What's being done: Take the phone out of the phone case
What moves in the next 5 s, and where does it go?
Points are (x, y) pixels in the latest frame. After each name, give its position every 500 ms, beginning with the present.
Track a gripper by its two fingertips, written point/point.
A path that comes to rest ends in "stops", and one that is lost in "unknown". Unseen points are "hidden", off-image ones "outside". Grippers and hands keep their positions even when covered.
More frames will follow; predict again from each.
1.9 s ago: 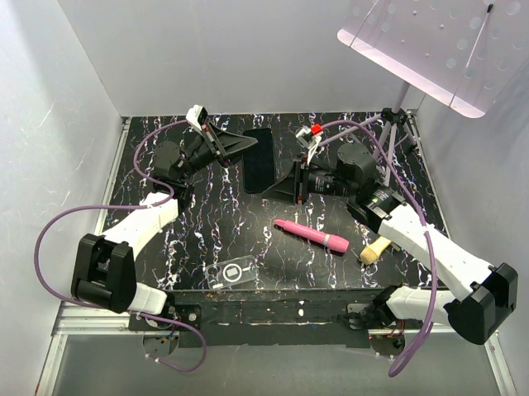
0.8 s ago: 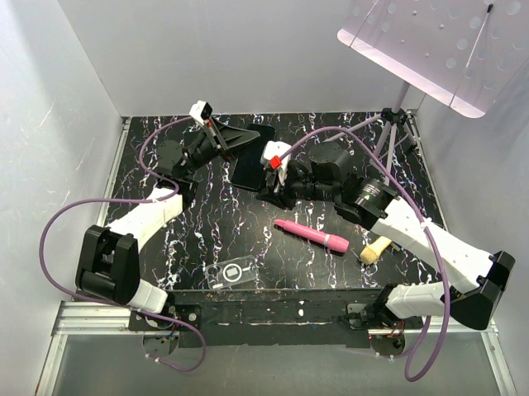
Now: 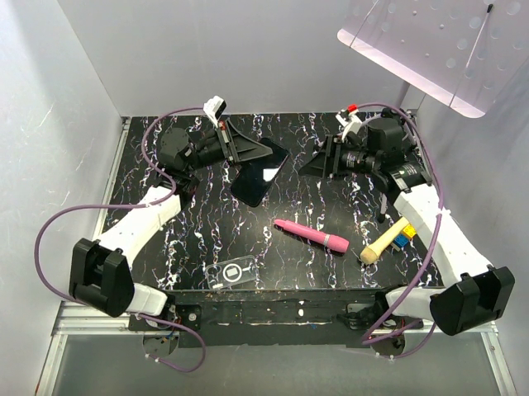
black smartphone: (260, 172) (258, 174) (258, 173) (267, 164) (281, 159) (286, 156) stops
black phone case: (260, 172) (258, 174) (258, 173) (267, 164) (281, 159) (286, 156) stops
robot's left gripper: (273, 151)/(273, 150) (271, 154)/(272, 153) (271, 152)/(271, 151) (266, 161)/(271, 153) (256, 173)/(259, 171) (258, 171)/(261, 169) (260, 171)/(262, 168) (262, 170)/(264, 166) (265, 167)/(266, 163) (272, 169)/(272, 167) (275, 170)/(275, 170)
robot's right gripper: (298, 171)/(307, 170) (288, 159)/(290, 163) (277, 156)/(277, 159) (283, 151)/(284, 151) (304, 142)/(304, 143) (305, 144)/(305, 144) (306, 141)/(306, 141) (307, 139)/(307, 140) (305, 141)/(304, 141) stops

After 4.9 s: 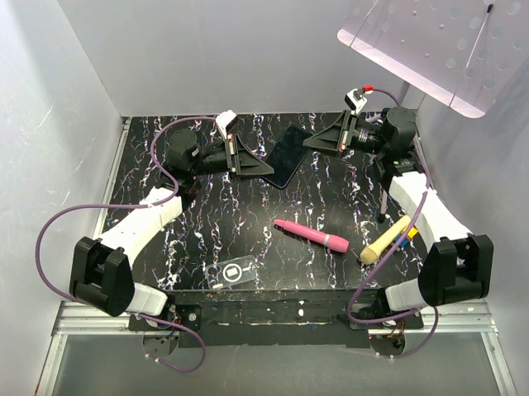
black smartphone: (287, 157) (282, 148) (273, 136) (270, 135) (266, 136) (258, 140) (233, 145) (206, 147) (179, 149) (172, 150) (173, 151)
black phone case: (287, 157) (282, 148) (273, 135) (270, 135) (266, 136) (269, 142) (293, 170) (294, 178) (295, 185) (294, 188) (294, 191)
robot's left gripper: (275, 171)/(275, 170) (272, 162)/(272, 161) (267, 150)/(267, 148) (266, 150)/(266, 148) (263, 150)/(263, 149) (266, 165)/(266, 163) (221, 163)/(222, 162) (165, 175)/(167, 174) (167, 163)/(168, 162) (171, 158)/(172, 157) (172, 164)/(176, 159)
robot's right gripper: (302, 143)/(303, 143) (300, 153)/(301, 156) (281, 171)/(282, 173) (277, 162)/(278, 164) (272, 159)/(272, 160) (291, 157)/(292, 158) (307, 181)/(309, 182) (311, 192)/(312, 193) (313, 199)/(314, 199) stops

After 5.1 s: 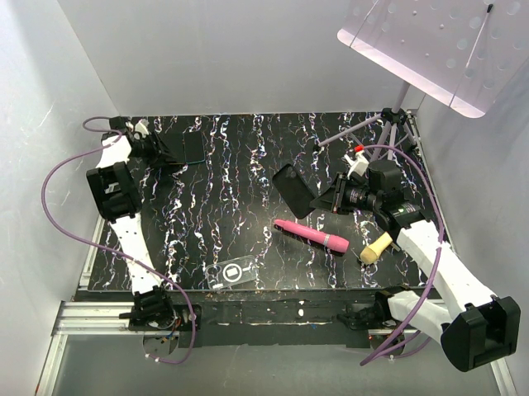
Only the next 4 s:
black phone case: (294, 191) (298, 198) (264, 231) (234, 238) (231, 247) (226, 245) stops
robot's left gripper: (171, 164)/(176, 158) (152, 164)/(170, 152) (204, 169)/(224, 164) (176, 175)/(201, 170) (180, 188)/(204, 182) (184, 192)/(208, 186) (183, 192)/(208, 186) (185, 193)/(210, 188) (173, 189)/(199, 190)
robot's right gripper: (312, 203)/(313, 203) (315, 208)/(316, 208) (284, 233)/(285, 232) (254, 232)/(254, 230) (249, 238)/(249, 237) (244, 236)/(244, 235) (243, 235)/(248, 224) (279, 210)/(297, 200) (345, 213)/(369, 216)

